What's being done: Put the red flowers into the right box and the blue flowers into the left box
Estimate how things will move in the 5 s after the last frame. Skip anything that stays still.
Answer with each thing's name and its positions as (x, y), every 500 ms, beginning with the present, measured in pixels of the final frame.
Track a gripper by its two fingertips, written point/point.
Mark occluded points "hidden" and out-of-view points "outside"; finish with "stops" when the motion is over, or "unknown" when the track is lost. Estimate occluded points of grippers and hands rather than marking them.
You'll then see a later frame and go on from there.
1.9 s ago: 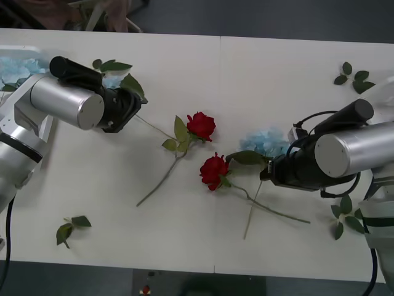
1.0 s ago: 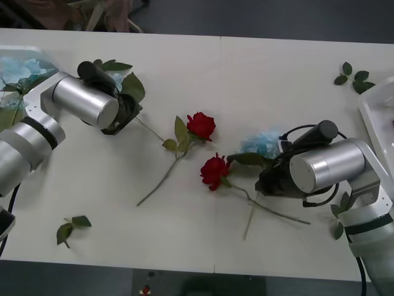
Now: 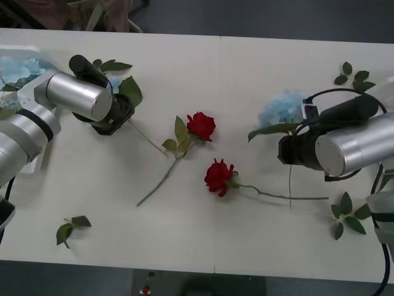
blue flower: (119, 107) (93, 96) (67, 84) (46, 75) hidden (5, 110) (4, 112) (4, 113) hidden hidden (4, 113)
blue flower: (284, 137) (280, 108) (277, 79) (271, 53) (259, 39) (243, 35) (235, 36) stops
robot's left gripper: (128, 117)/(121, 123) (124, 121)/(124, 121) (123, 95)/(123, 95) (20, 99)/(19, 98) outside outside outside (57, 112)/(35, 101) (163, 125)/(146, 107) (219, 121)/(200, 98) (243, 126)/(233, 115)
robot's right gripper: (290, 153)/(290, 153) (300, 111)/(300, 111) (283, 95)/(283, 95) (263, 82)/(263, 82) (255, 71)/(255, 71) (225, 59)/(225, 59) (222, 61)/(222, 61) stops

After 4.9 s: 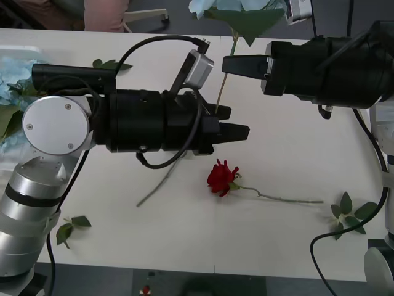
blue flower: (235, 36) (235, 35) (144, 19) hidden hidden hidden hidden (1, 120) (1, 120) hidden (1, 120)
red rose with bare stem: (252, 184) (252, 184) (252, 184) (252, 184) (252, 184) (252, 184) (252, 184) (252, 184) (250, 194) (284, 168) (356, 122)
robot's left gripper: (245, 130)/(231, 114) (234, 118)/(234, 117) (179, 93)/(178, 93) (64, 89)/(64, 89) outside outside outside outside (17, 110)/outside (109, 114)/(75, 107) (151, 118)/(121, 109)
robot's right gripper: (222, 61)/(222, 61) (222, 61)/(222, 61) (219, 61)/(225, 61) (221, 68)/(226, 67) (263, 126)/(280, 119) (260, 165)/(283, 149) (246, 189)/(263, 166) (233, 204)/(249, 183) (239, 192)/(239, 191) (256, 164)/(256, 164) (363, 124)/(363, 124)

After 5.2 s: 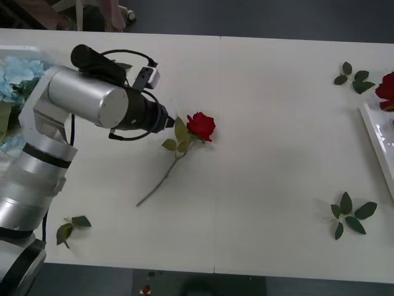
red rose with leaves: (182, 150) (182, 150) (182, 150) (183, 151) (183, 149) (182, 143) (183, 137) (194, 132) (190, 161) (190, 164) (190, 167)
robot's left gripper: (172, 122)/(142, 114) (201, 152)/(172, 139) (202, 162)/(175, 147) (196, 158)/(180, 149) (184, 151)/(184, 151) (185, 141)/(185, 141) (187, 125)/(187, 125) (197, 112)/(196, 112) (197, 123)/(166, 103) (173, 161)/(141, 139) (181, 161)/(153, 140)
robot's right gripper: outside outside outside outside outside (364, 103)/(387, 94) (354, 105)/(368, 86) (342, 112)/(351, 90) (329, 113)/(337, 91) (330, 119)/(333, 92) (340, 122)/(344, 86)

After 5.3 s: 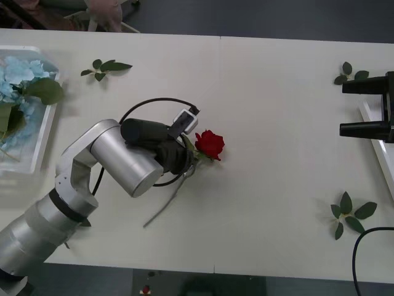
red rose with leaves: (190, 168) (190, 168) (190, 168) (192, 160) (206, 120) (219, 86) (232, 59) (244, 32) (249, 22) (251, 22) (259, 22)
robot's left gripper: (194, 160)/(169, 139) (205, 170)/(182, 149) (209, 166)/(191, 150) (200, 158)/(200, 157) (211, 137)/(210, 137) (237, 39)/(236, 39) outside outside outside outside outside
robot's right gripper: (341, 125)/(343, 88) (341, 125)/(343, 88) (341, 125)/(343, 88) (341, 125)/(343, 88) (341, 125)/(343, 88) (341, 125)/(343, 88) (318, 106)/(322, 82) (274, 90)/(282, 74) (239, 77)/(252, 62) (235, 71)/(238, 68) (236, 69)/(236, 69)

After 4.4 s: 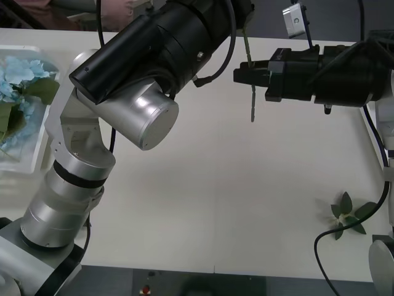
red rose with leaves: (249, 22) (258, 22) (266, 22) (336, 40) (392, 55) hidden hidden hidden hidden hidden hidden
robot's left gripper: outside outside outside outside/(201, 5) (180, 98)/(146, 87) (149, 116)/(116, 99) (144, 130)/(120, 102) (159, 130)/(141, 95) (142, 126)/(123, 97) (144, 117)/(124, 87) (144, 117)/(124, 87)
robot's right gripper: (234, 72)/(239, 67) (236, 69)/(236, 69) (252, 70)/(252, 70) (342, 80)/(342, 80) outside outside outside outside outside (363, 96)/(371, 68) (337, 102)/(339, 72)

